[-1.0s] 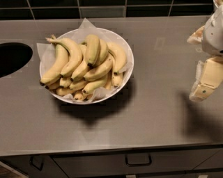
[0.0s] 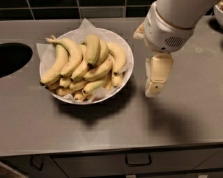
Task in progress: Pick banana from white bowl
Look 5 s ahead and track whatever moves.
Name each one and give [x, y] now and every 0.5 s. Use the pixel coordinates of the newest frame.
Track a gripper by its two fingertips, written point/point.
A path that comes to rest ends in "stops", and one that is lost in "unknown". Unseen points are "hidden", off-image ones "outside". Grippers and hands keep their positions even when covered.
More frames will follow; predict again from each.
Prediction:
robot gripper: [134, 37]/[148, 96] [128, 32]/[145, 91] [111, 16]/[138, 75] [92, 12]/[128, 68] [85, 15]/[125, 67] [79, 20]/[122, 67] [75, 26]/[120, 70] [72, 32]/[118, 71] [70, 36]/[114, 69] [75, 39]/[109, 66] [79, 43]/[104, 64]

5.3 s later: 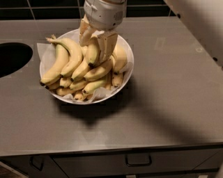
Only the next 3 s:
yellow banana with greenish tip: [92, 49] [92, 47] [92, 47] [91, 46] [88, 41] [87, 38] [87, 33]
robot gripper: [82, 45]/[101, 62] [84, 44]/[101, 59] [85, 44]/[100, 58] [85, 44]/[99, 56] [84, 41]/[97, 55] [85, 38]/[97, 51] [84, 35]/[97, 48]

